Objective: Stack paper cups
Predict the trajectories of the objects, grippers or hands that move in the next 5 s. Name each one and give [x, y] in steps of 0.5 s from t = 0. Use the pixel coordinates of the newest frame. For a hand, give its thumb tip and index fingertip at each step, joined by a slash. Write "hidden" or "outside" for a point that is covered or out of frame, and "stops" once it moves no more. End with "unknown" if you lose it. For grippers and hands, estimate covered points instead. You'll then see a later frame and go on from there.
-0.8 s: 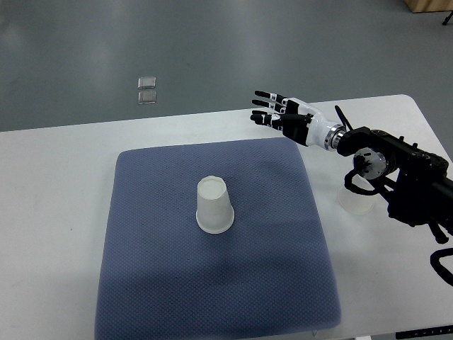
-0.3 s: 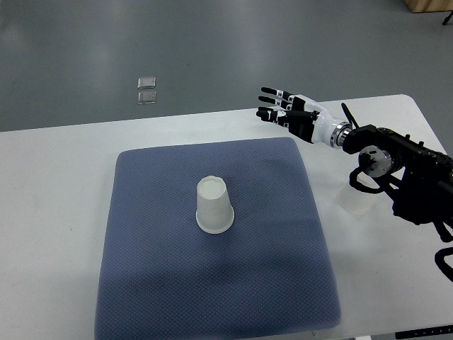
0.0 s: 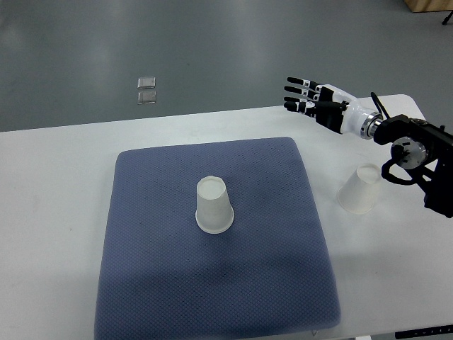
white paper cup: [360, 189] [360, 189] [360, 189] [360, 189] [360, 189] [360, 189] [360, 189] [360, 189] [360, 188] [348, 167] [279, 157]
black and white robot hand: [285, 106]/[287, 79] [322, 116]/[316, 80] [358, 138]/[340, 97] [382, 175]/[351, 133] [382, 191]/[351, 152] [373, 193]/[344, 156] [368, 195]/[341, 167] [365, 195]/[342, 173] [363, 193]/[344, 176] [350, 173]/[333, 158] [284, 163]/[262, 149]

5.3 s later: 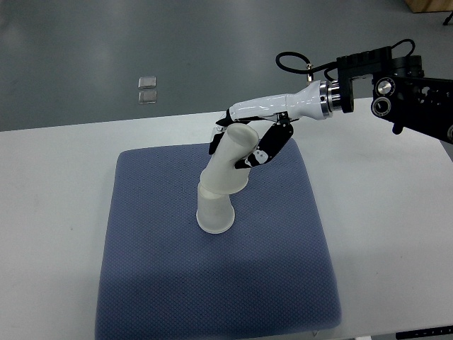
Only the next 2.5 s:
white paper cup: [229, 160] [222, 164] [218, 180] [216, 194] [215, 199] [214, 200]
black and white robot hand: [236, 166]/[210, 152] [227, 169]/[202, 156] [227, 183]/[189, 157] [229, 183]/[186, 145] [241, 123]/[226, 81] [273, 97]/[278, 78]

